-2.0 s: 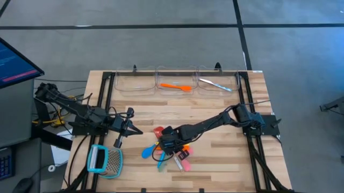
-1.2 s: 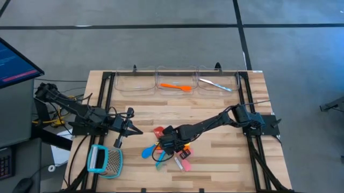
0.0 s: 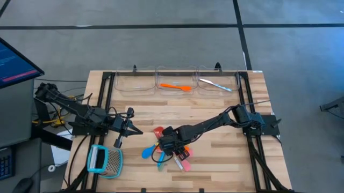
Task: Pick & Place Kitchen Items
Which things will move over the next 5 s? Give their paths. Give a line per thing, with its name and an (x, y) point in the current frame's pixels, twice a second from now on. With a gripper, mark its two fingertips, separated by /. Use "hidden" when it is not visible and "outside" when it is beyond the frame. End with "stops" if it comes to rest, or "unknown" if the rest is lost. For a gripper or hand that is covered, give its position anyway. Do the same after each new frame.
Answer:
robot's right gripper: (174, 150)/(170, 144) (173, 147)/(170, 143) (174, 148)/(171, 143) (177, 144)/(174, 139) (182, 134)/(181, 131) (184, 134)/(184, 133) (183, 133)/(183, 133) (180, 135)/(180, 134) (177, 132)/(178, 129) (176, 135)/(178, 132) (174, 136)/(175, 134)

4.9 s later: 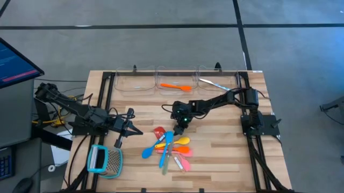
robot's left gripper: (143, 134)/(143, 134) (143, 134)/(143, 134) (143, 134)/(143, 134) (143, 134)/(143, 134) (143, 134)/(143, 134) (143, 134)/(143, 134) (143, 134)/(143, 134) (143, 134)/(143, 134) (152, 130)/(152, 130) (159, 127)/(160, 129) (162, 131)/(164, 133)
robot's right gripper: (174, 136)/(175, 133) (175, 139)/(176, 136) (173, 139)/(174, 136) (172, 139)/(172, 136) (173, 139)/(174, 136) (171, 139)/(173, 137) (170, 139)/(171, 139) (172, 133)/(172, 133) (172, 130)/(172, 130) stops

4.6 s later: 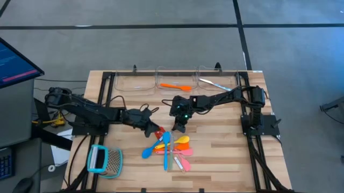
green-handled knife: (171, 151) (170, 150) (168, 149) (167, 148) (167, 148) (166, 149) (166, 150) (166, 150) (165, 147) (163, 138) (160, 129)
robot's left gripper: (159, 127)/(161, 130) (163, 132)/(165, 134) (168, 134)/(169, 136) (169, 134)/(170, 136) (170, 136)/(171, 138) (172, 139)/(172, 139) (172, 140)/(172, 140) (173, 141)/(173, 141) (173, 139)/(173, 139) (166, 127)/(166, 127) (163, 124)/(163, 124)
robot's right gripper: (172, 130)/(172, 130) (171, 129)/(171, 129) (171, 128)/(171, 128) (171, 128)/(171, 128) (171, 128)/(171, 128) (170, 129)/(170, 129) (171, 130)/(171, 130) (173, 127)/(173, 126) (188, 122)/(188, 122) (194, 122)/(194, 122) (198, 128)/(198, 128)

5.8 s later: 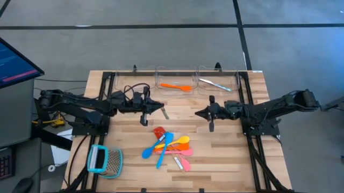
green-handled knife: (163, 110) (173, 114) (174, 111) (176, 111) (177, 111) (178, 111) (180, 110) (186, 110) (188, 110) (188, 110) (194, 102)
robot's left gripper: (164, 106)/(164, 106) (175, 111)/(175, 111) (176, 108)/(176, 108) (176, 107)/(176, 107) (180, 108)/(179, 108) (179, 108)/(179, 108) (180, 106)/(180, 106) (189, 106)/(189, 106) (190, 107)/(190, 107) (190, 103)/(190, 104) (188, 101)/(188, 104)
robot's right gripper: (195, 113)/(195, 113) (191, 107)/(191, 107) (191, 107)/(191, 107) (190, 110)/(190, 110) (190, 111)/(190, 111) (185, 116)/(185, 108) (185, 117)/(185, 109) (185, 116)/(185, 110) (185, 114)/(185, 113) (185, 114)/(185, 113) (187, 109)/(187, 108)

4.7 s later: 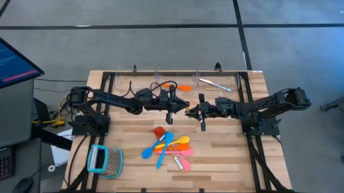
green-handled knife: (188, 110) (199, 96) (208, 87) (212, 85) (216, 82) stops
robot's left gripper: (190, 103)/(190, 104) (180, 98)/(180, 101) (164, 99)/(164, 102) (164, 99)/(164, 102) (164, 99)/(164, 103) (164, 99)/(164, 103) (164, 99)/(164, 103) (164, 100)/(164, 103) (164, 101)/(164, 104) stops
robot's right gripper: (185, 114)/(185, 113) (192, 103)/(192, 102) (210, 83)/(210, 82) (216, 79)/(217, 78) (222, 81)/(222, 81) (222, 85)/(223, 84) (221, 84)/(222, 81) (218, 79)/(219, 77) (201, 92)/(201, 92) (194, 108)/(194, 108) (195, 120)/(195, 120)

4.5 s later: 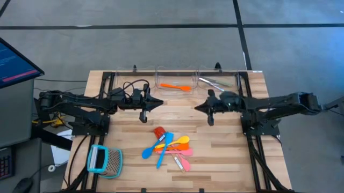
robot's left gripper: (164, 102)/(164, 103) (164, 102)/(164, 103) (168, 112)/(168, 112) (172, 124)/(172, 124) (169, 139)/(169, 139) (167, 140)/(167, 140) (163, 148)/(166, 150) (165, 142)/(168, 146) (165, 142)/(168, 145) (165, 144)/(168, 147) (171, 146)/(171, 146)
robot's right gripper: (194, 108)/(194, 108) (195, 120)/(195, 120) (196, 126)/(196, 125) (197, 128)/(197, 128) (197, 128)/(197, 128) stops

